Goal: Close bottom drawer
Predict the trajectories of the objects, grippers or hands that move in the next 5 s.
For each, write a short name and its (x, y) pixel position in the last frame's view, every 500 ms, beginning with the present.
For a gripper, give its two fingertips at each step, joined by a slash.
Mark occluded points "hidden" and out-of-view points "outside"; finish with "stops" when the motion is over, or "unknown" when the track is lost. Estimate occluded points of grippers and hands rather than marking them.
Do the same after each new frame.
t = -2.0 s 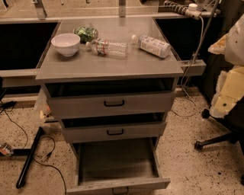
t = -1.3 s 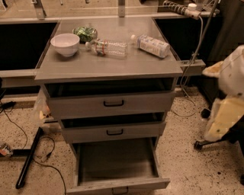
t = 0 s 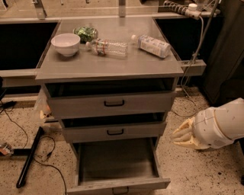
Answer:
robot gripper with yellow fingers: (171, 136)/(173, 141) (161, 145)/(162, 150) (154, 153)/(155, 158) (153, 156)/(154, 160) (155, 155)/(155, 159) (153, 158)/(153, 162) (154, 163)/(154, 167) (155, 166)/(155, 169) (153, 166)/(154, 169) (149, 175)/(150, 179) (147, 182)/(147, 186)

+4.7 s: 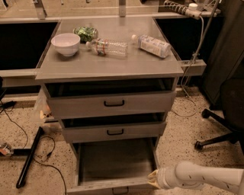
gray wooden drawer with black handle: (117, 166) (117, 166) (117, 166) (117, 166) (117, 166) (117, 166) (117, 166) (117, 160) (117, 154) (116, 149) (116, 144)
robot gripper with yellow fingers: (148, 177)/(149, 182) (146, 185)/(147, 189) (144, 191)/(144, 193) (143, 191)/(143, 193) (142, 189)/(143, 192) (142, 189)/(143, 192) (142, 189)/(143, 192) (141, 185)/(142, 190) (141, 181)/(142, 189) (139, 176)/(140, 182) (138, 167)/(138, 170)

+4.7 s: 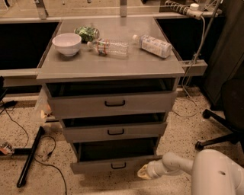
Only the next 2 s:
gray wooden drawer with black handle: (116, 147) (115, 142) (115, 139) stops
robot gripper with yellow fingers: (138, 173)/(138, 176) (138, 164)/(138, 167) (137, 161)/(138, 164) (137, 160)/(138, 165) (138, 157)/(138, 169)

